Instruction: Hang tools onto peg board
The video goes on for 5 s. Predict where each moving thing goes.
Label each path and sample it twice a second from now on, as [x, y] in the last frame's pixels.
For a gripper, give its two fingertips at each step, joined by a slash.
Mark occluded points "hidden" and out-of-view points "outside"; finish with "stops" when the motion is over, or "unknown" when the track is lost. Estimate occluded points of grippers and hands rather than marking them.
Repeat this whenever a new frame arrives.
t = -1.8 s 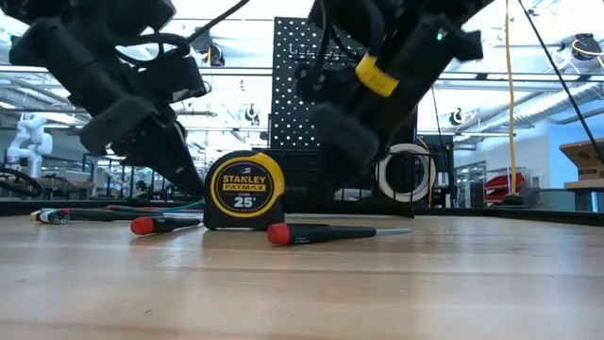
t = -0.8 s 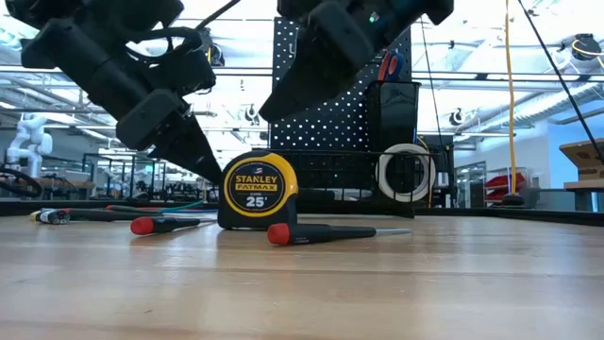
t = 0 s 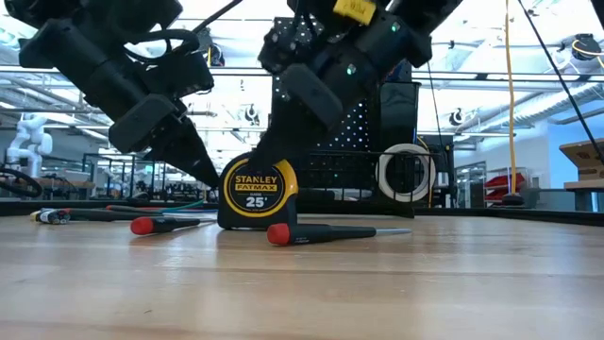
yellow and black tape measure: [258, 191] [267, 167] [277, 144] [287, 126] [294, 129] [298, 143] [296, 162] stops
robot's left gripper: [220, 181]/[220, 185] [220, 181]/[219, 185] [219, 175]/[218, 178] [208, 144]/[208, 145] [209, 143]/[208, 145] [209, 143]/[209, 145] [209, 143]/[209, 145] [209, 143]/[209, 145] [208, 144]/[208, 146] [219, 109]/[218, 100] [211, 67]/[208, 53]
robot's right gripper: [247, 180]/[259, 177] [247, 189]/[257, 185] [252, 186]/[261, 182] [277, 109]/[282, 111] [287, 122]/[290, 123] [292, 128]/[296, 129] [291, 157]/[295, 156] [294, 157]/[302, 155] [311, 72]/[319, 97] outside/[449, 75] outside

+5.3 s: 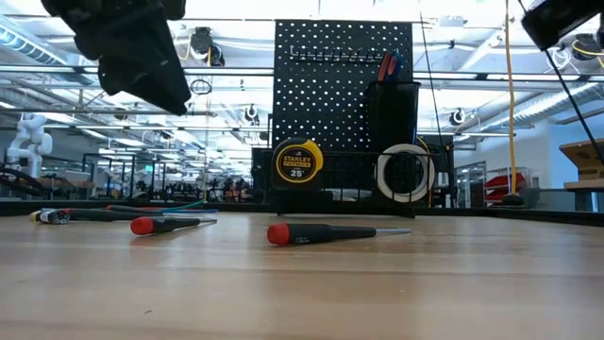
red-capped black screwdriver: hidden hidden hidden hidden hidden hidden [393, 5] [374, 14] hidden hidden hidden
robot's left gripper: [187, 111]/[190, 98] [185, 111]/[187, 98] [186, 111]/[187, 99] [186, 111]/[187, 100] [188, 109]/[187, 99] [228, 58]/[224, 43] [234, 48]/[229, 34] [239, 55]/[236, 44] outside outside outside
robot's right gripper: outside outside outside outside [595, 210]/[596, 210] [397, 5]/[397, 5] outside [372, 32]/[372, 32] outside outside outside

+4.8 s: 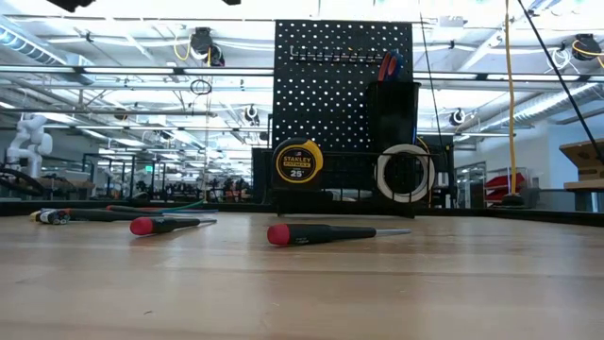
robot's left gripper: outside outside outside outside outside outside outside outside [242, 8]/[250, 2] [242, 9]/[249, 4] [245, 17]/[254, 13]
robot's right gripper: outside outside outside outside outside outside outside outside outside [362, 10]/[365, 12] [364, 20]/[367, 22]

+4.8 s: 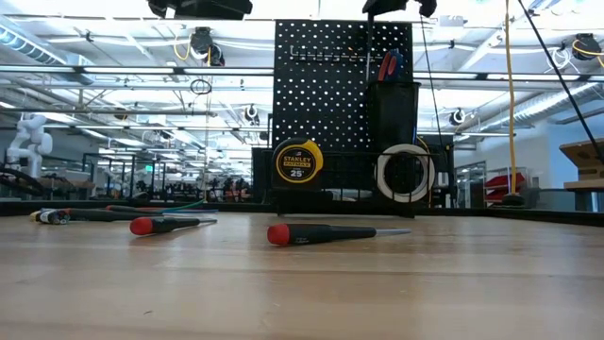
red-capped black screwdriver: [369, 43] [370, 53] [370, 61] [370, 66] [370, 68] [370, 68] hidden hidden hidden hidden [370, 68]
red-capped black screwdriver: [337, 233] [337, 233] [337, 233] [337, 233] [337, 233] [337, 233] [337, 233] [337, 233] [337, 233] [335, 233] [330, 179]
robot's left gripper: [243, 13]/[252, 8] [246, 18]/[254, 14] [246, 18]/[254, 14] [246, 18]/[254, 14] [245, 21]/[253, 18] [258, 43]/[243, 30] [256, 54]/[242, 40] [239, 62]/[234, 53] [223, 82]/[221, 77] [205, 124]/[204, 118] [204, 124]/[202, 117]
robot's right gripper: [362, 18]/[365, 20] [365, 22]/[369, 24] [361, 37]/[364, 38] [357, 39]/[370, 41] [364, 21]/[380, 26] outside [368, 78]/[346, 101] [294, 194]/[271, 193] [287, 240]/[267, 227] [283, 276]/[271, 262] [269, 243]/[268, 241]

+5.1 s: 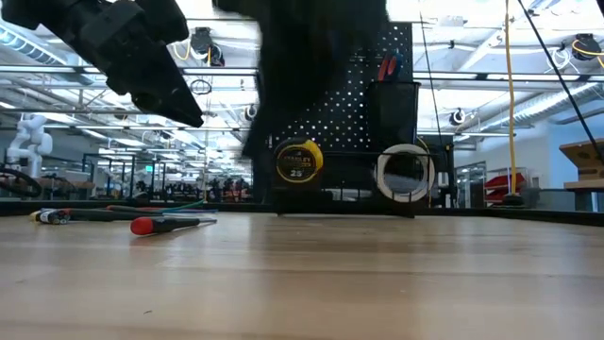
red-capped black screwdriver: [328, 165] hidden hidden hidden [253, 3] [249, 8] [244, 13] [243, 12] [243, 11] hidden hidden
robot's left gripper: [204, 123]/[201, 116] outside outside outside outside outside [268, 7]/[268, 6] outside outside [268, 4]/outside [257, 52]/[259, 47]
robot's right gripper: [244, 190]/[244, 189] outside outside outside outside outside outside outside outside outside outside

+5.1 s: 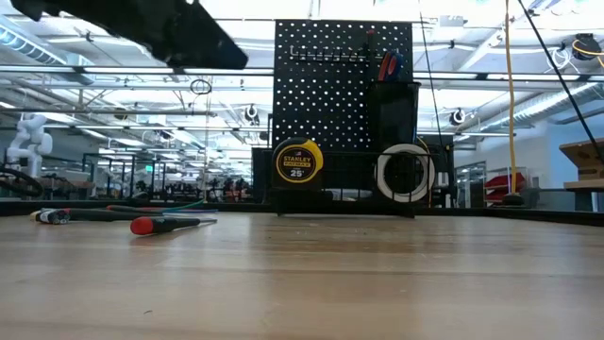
red-capped black screwdriver: hidden hidden [361, 37] [357, 42] [353, 48] [354, 57] [355, 66] stops
robot's left gripper: [247, 63]/[249, 59] [238, 67]/[240, 64] [238, 67]/[240, 64] [238, 67]/[240, 64] [237, 70]/[239, 67] [237, 71]/[238, 68] [237, 71]/[238, 68] [231, 85]/[231, 81] [185, 167]/[189, 161] [181, 224]/[187, 221] [202, 212]/[209, 208]
robot's right gripper: outside outside [358, 8]/[361, 9] [352, 21]/[355, 22] [342, 21]/[345, 21] [344, 29]/[348, 29] [337, 30]/[357, 28] outside [326, 9]/[333, 38] [294, 94]/[308, 100] [285, 121]/[300, 122]

